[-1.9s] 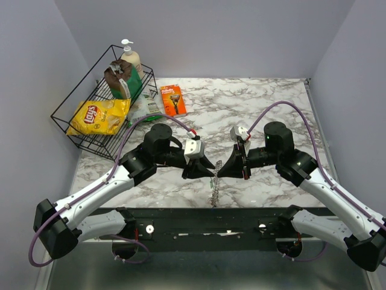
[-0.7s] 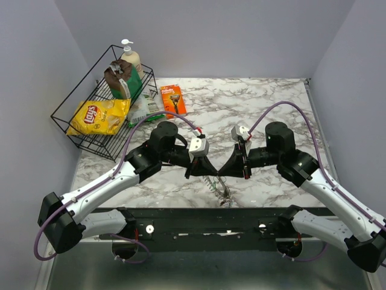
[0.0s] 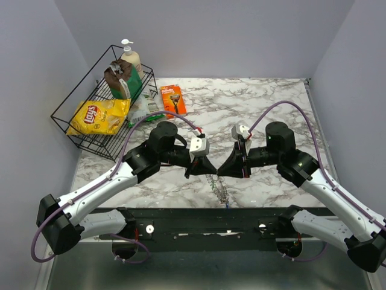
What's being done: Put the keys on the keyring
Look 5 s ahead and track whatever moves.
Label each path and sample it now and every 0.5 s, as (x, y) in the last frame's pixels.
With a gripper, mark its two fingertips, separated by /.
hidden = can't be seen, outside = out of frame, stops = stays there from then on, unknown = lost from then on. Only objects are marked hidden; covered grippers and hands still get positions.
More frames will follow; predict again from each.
large metal keyring with tagged keys: (217, 184) (215, 184) (215, 182) (217, 183) (218, 184) (218, 184) (219, 182) (214, 180) (214, 179) stops
robot's right gripper: (217, 173)/(217, 171) (222, 167)/(227, 148) (221, 165)/(226, 150) (224, 179)/(224, 157) (223, 178)/(222, 160) (222, 177)/(220, 166) (220, 177)/(218, 168) (218, 175)/(217, 170) (216, 171)/(216, 171) (216, 168)/(216, 168) (215, 167)/(215, 167)

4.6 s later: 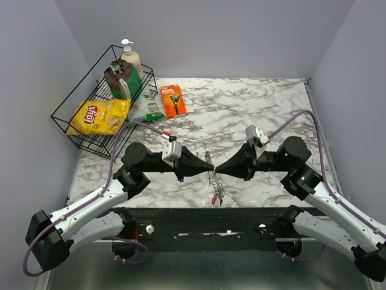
robot's left gripper: (215, 168)/(215, 168) (213, 169)/(213, 169) (213, 167)/(213, 175) (211, 164)/(211, 175) (213, 159)/(213, 170) (211, 162)/(211, 171) (213, 162)/(213, 167) (216, 164)/(216, 165) stops
robot's right gripper: (216, 167)/(216, 167) (215, 167)/(215, 167) (214, 169)/(214, 169) (215, 168)/(215, 168) (216, 167)/(216, 167) (216, 166)/(216, 166) (216, 167)/(216, 167) (216, 167)/(216, 167) (217, 166)/(217, 166) (217, 166)/(217, 166) (220, 165)/(225, 147)

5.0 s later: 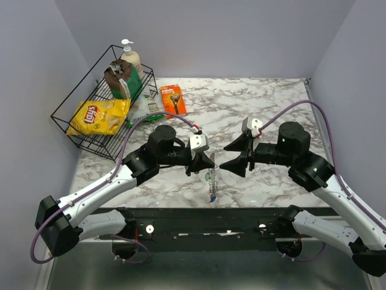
robot's left gripper: (215, 166)/(215, 166) (214, 161)/(214, 161) (216, 164)/(216, 164) (216, 165)/(216, 165) (217, 164)/(217, 164) (215, 156)/(216, 165) (215, 160)/(215, 166) (212, 162)/(213, 167) (212, 162)/(213, 167) (215, 163)/(215, 170) (215, 165)/(215, 174)
robot's right gripper: (220, 165)/(224, 148) (220, 167)/(227, 146) (219, 169)/(221, 151) (217, 166)/(218, 159) (215, 165)/(215, 165) (216, 165)/(216, 165) (217, 167)/(217, 167) stops

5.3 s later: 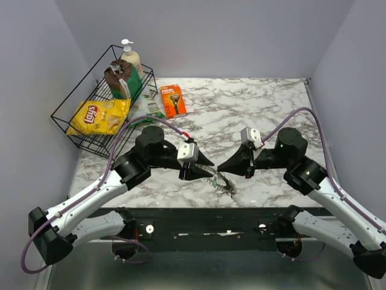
large metal keyring with tagged keys: (217, 179) (217, 180) (217, 182) (224, 177) (217, 174) (212, 172) (203, 163) (185, 156) (171, 152) (172, 152) (174, 155)
robot's left gripper: (215, 166)/(214, 176) (215, 165)/(215, 171) (217, 165)/(217, 169) (218, 166)/(218, 166) (217, 164)/(217, 164) (213, 161)/(213, 161) (206, 153)/(206, 153) (182, 141)/(182, 141) (165, 138)/(165, 138) (165, 137)/(165, 137) (173, 143)/(173, 143)
robot's right gripper: (217, 168)/(217, 168) (217, 168)/(217, 168) (217, 167)/(217, 167) (217, 166)/(217, 166) (217, 165)/(217, 163) (218, 168)/(223, 144) (217, 159)/(225, 138) (211, 153)/(223, 137) (199, 155)/(211, 144) (192, 160)/(203, 154) (191, 164)/(199, 160)

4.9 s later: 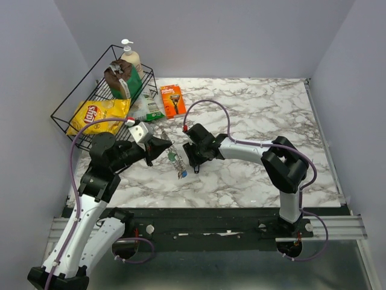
large metal keyring with tagged keys: (173, 153) (176, 158) (176, 159) (176, 159) (176, 159) (175, 160) (176, 161) (176, 160) (176, 160) (177, 161) (180, 164)
key with black tag: (197, 164) (193, 163) (192, 161) (191, 160) (189, 159) (188, 160) (187, 160) (187, 161) (194, 159) (201, 153) (204, 152)
robot's left gripper: (172, 142)/(172, 142) (174, 146)/(174, 146) (174, 147)/(174, 147) (174, 147)/(174, 147) (174, 147)/(174, 147) (174, 148)/(174, 148) (174, 148)/(174, 148) (174, 148)/(174, 148) (174, 148)/(174, 148) (175, 149)/(175, 149) (178, 152)/(178, 152)
robot's right gripper: (191, 164)/(199, 160) (192, 161)/(194, 161) (198, 162)/(198, 162) (198, 160)/(198, 160) (185, 161)/(193, 156) (182, 161)/(189, 157) (181, 158)/(186, 155) (184, 156)/(184, 156) (192, 152)/(192, 152) (199, 150)/(199, 150) (203, 145)/(203, 145)

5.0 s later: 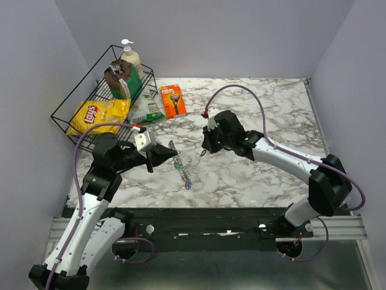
large metal keyring with tagged keys: (180, 164) (181, 164) (182, 160) stops
key with black tag: (204, 152) (205, 144) (202, 148) (197, 151) (192, 150) (190, 149) (188, 148) (186, 147) (186, 148) stops
robot's left gripper: (178, 152)/(178, 152) (180, 152)/(180, 152) (181, 147)/(181, 147) stops
robot's right gripper: (203, 145)/(203, 145) (203, 137)/(203, 137) (199, 141)/(199, 141) (194, 143)/(194, 143) (189, 144)/(189, 144) (185, 142)/(185, 142) (183, 141)/(183, 141) (183, 139)/(183, 139) (183, 138)/(183, 138) (185, 140)/(185, 140) (186, 142)/(187, 138)

